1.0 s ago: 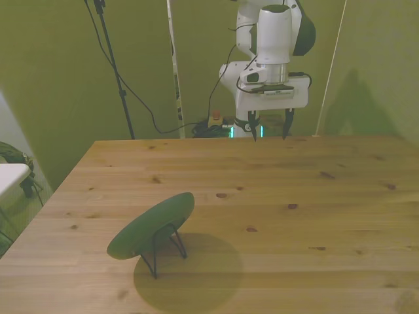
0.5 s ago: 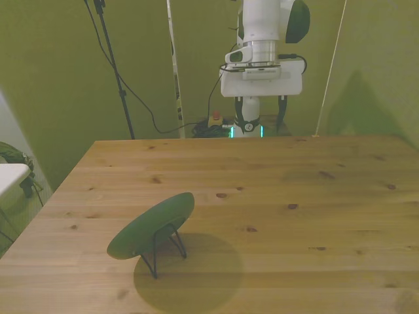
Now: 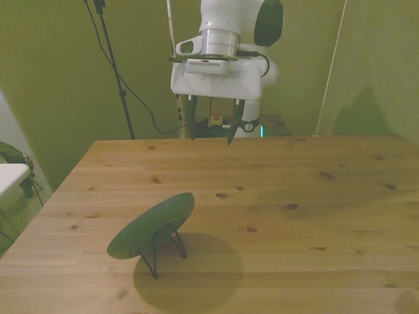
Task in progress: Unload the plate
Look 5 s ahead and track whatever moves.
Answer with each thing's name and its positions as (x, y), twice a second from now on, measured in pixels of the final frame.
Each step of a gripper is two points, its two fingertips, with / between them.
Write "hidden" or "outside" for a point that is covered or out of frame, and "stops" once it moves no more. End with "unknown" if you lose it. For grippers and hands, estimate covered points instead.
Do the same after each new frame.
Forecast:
green plate: (151, 226) (151, 226) (151, 226) (151, 226) (151, 226) (151, 226) (150, 226) (148, 221) (144, 206) (164, 184) (214, 163)
gripper: (196, 137)/(229, 141) (186, 142)/(220, 148) (171, 169)/(205, 176) (169, 189)/(205, 196) (161, 201)/(196, 207) (164, 204)/(195, 207) (169, 205)/(187, 205) (178, 204)/(179, 204) (176, 196)/(176, 196) (197, 132)/(197, 132) (267, 150)/(267, 150)

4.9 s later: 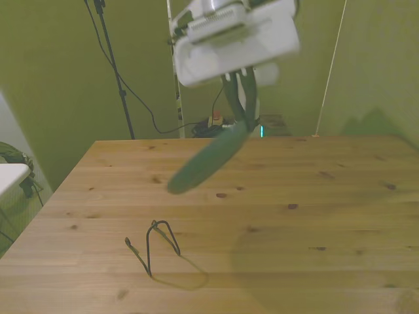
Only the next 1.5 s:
green plate: (209, 157) (231, 189) (242, 209) (238, 210)
gripper: (253, 133)/(253, 133) (282, 189)/(282, 189) (278, 208)/(278, 208) (272, 212)/(276, 213)

